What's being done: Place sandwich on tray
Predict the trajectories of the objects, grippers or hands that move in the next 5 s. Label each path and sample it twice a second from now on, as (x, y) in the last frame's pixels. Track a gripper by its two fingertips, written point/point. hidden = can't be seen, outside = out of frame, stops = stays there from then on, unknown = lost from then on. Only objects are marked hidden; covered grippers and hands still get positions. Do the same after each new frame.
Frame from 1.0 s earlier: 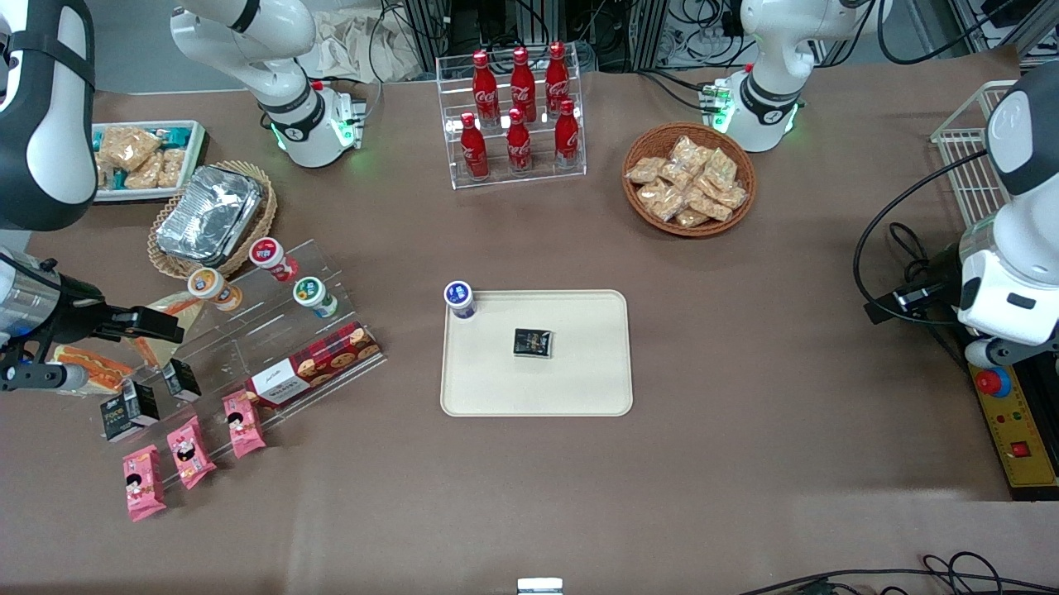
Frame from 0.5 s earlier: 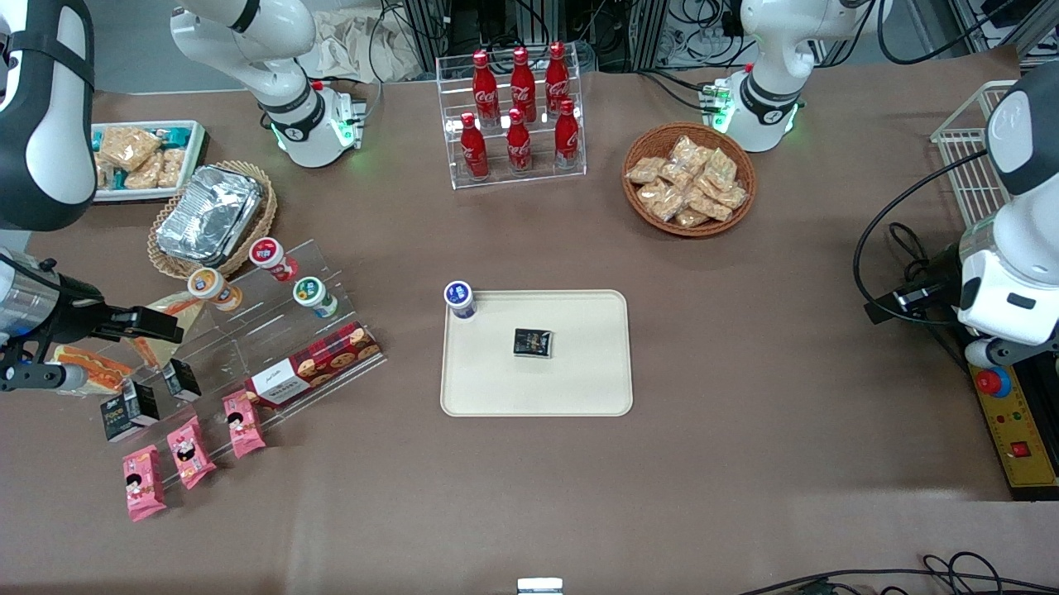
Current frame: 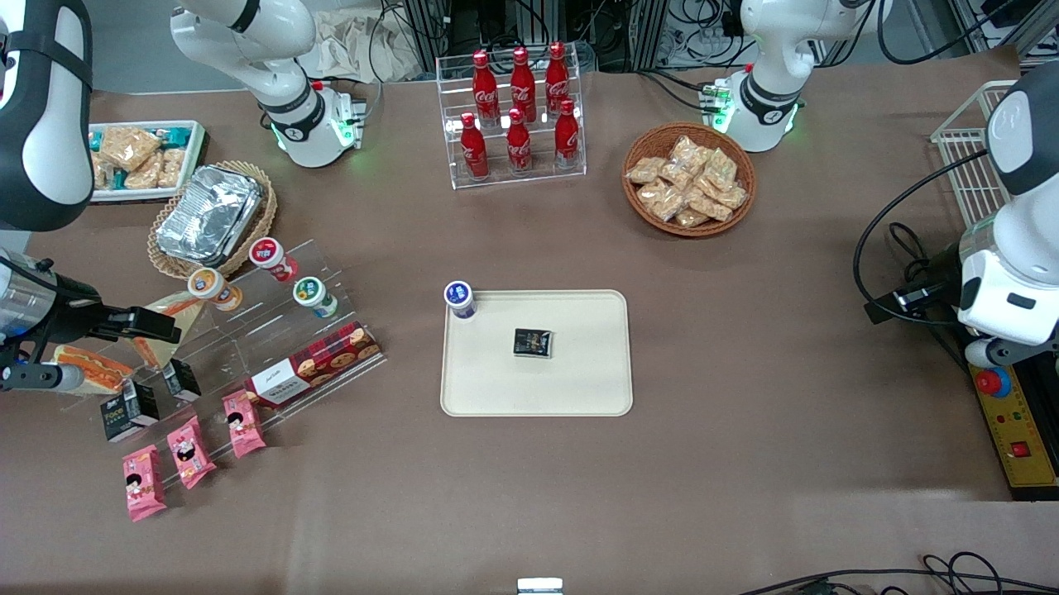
wrapped triangular sandwich: (86, 372) (86, 372) (86, 372) (86, 372) (86, 372) (86, 372) (86, 372) (86, 372) (87, 372) (89, 374) (75, 391)
gripper: (121, 335)/(176, 337) (89, 330)/(143, 338) (51, 321)/(97, 342) (41, 319)/(61, 363) (19, 334)/(25, 382) (44, 341)/(31, 392) (63, 343)/(51, 392) (81, 344)/(69, 393) (79, 348)/(71, 385) (82, 358)/(81, 380) (73, 373)/(73, 391)

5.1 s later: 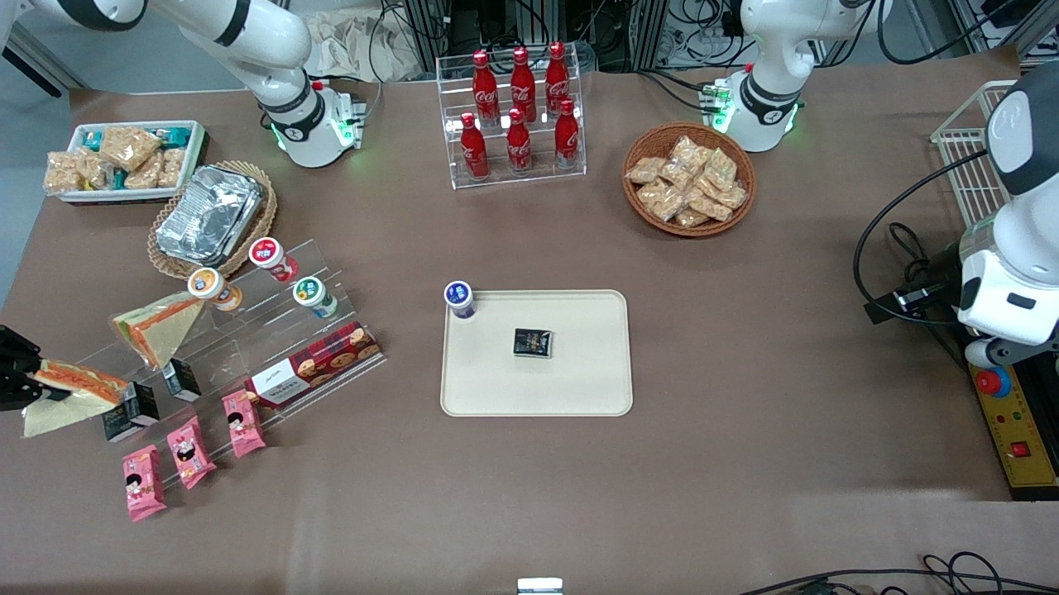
wrapped triangular sandwich: (71, 395) (109, 402) (251, 395) (398, 387) (472, 386) (501, 386) (514, 387) stops
gripper: (68, 377)/(68, 394) (100, 379)/(108, 390) (228, 374)/(249, 367) (387, 353)/(406, 339) (454, 379)/(467, 363) (485, 389)/(491, 372) (494, 386)/(499, 365) (504, 386)/(518, 346) (456, 400)/(485, 357) (376, 419)/(417, 378) (258, 395)/(311, 362)

